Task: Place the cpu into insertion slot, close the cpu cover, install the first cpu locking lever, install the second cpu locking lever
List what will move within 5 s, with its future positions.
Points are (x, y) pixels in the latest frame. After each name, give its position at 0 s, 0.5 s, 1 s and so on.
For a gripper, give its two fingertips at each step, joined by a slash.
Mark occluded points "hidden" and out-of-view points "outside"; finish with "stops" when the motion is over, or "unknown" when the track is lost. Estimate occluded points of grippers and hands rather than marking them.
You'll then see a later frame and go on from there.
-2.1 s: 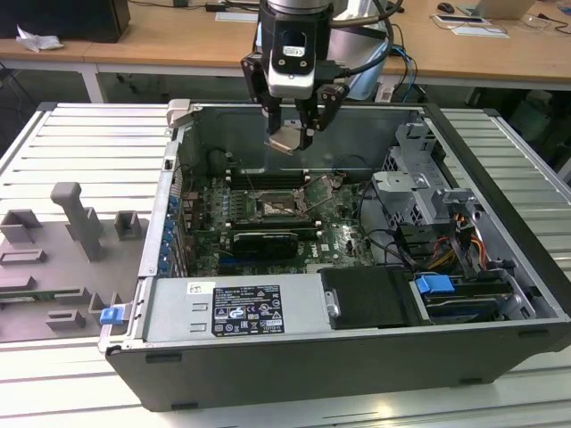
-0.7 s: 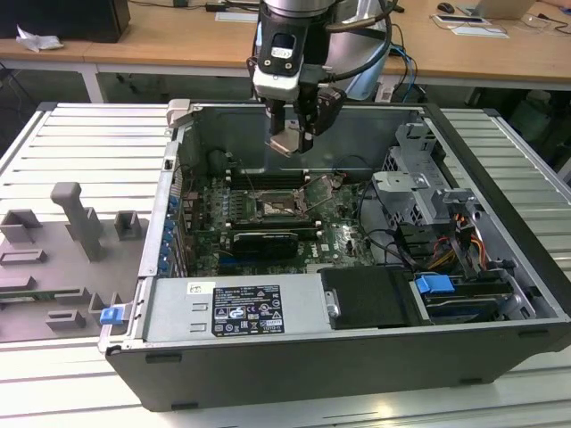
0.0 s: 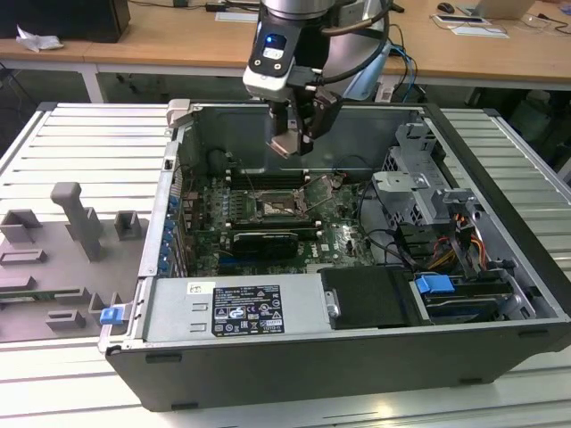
square silver CPU: (289, 143) (290, 143) (290, 144) (290, 145) (290, 146) (289, 148) (288, 152) (288, 156) (288, 159) stops
gripper: (303, 154)/(282, 138) (302, 156)/(284, 139) (302, 157)/(285, 140) (302, 159)/(286, 141) (301, 160)/(286, 142) (301, 163)/(286, 144) (300, 166)/(286, 147) (299, 171)/(286, 153) (298, 174)/(287, 155) stops

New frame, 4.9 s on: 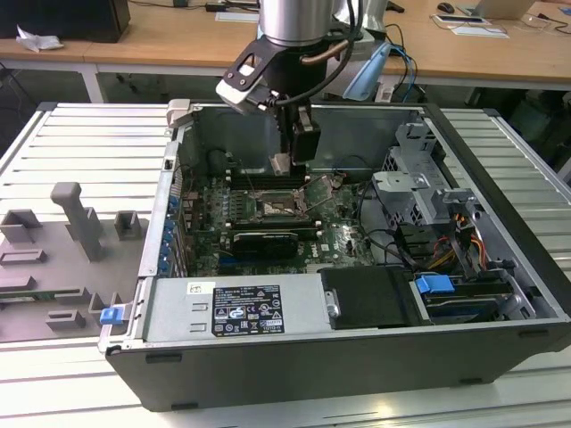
square silver CPU: (288, 163) (289, 166) (289, 168) (289, 171) (288, 174) (288, 177) (288, 179) (288, 180) (288, 181) stops
gripper: (297, 176)/(289, 157) (295, 178)/(290, 158) (294, 181)/(292, 161) (293, 186)/(291, 166) (293, 188)/(291, 169) (293, 190)/(291, 170) (292, 191)/(290, 172) (292, 193)/(290, 173) (292, 194)/(290, 174) (292, 196)/(290, 177) (292, 201)/(288, 181)

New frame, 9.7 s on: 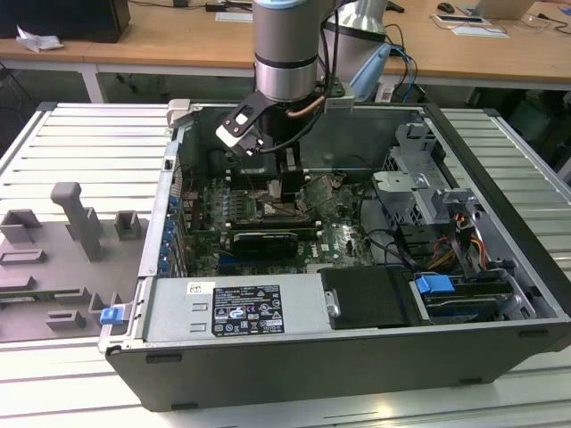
square silver CPU: (285, 190) (282, 192) (280, 193) (280, 194) (279, 195) (279, 196) (279, 198) stops
gripper: (288, 202)/(285, 183) (284, 204)/(281, 186) (283, 205)/(280, 186) (283, 206)/(280, 188) (282, 207)/(279, 189) (282, 208)/(279, 190) (281, 210)/(279, 191) stops

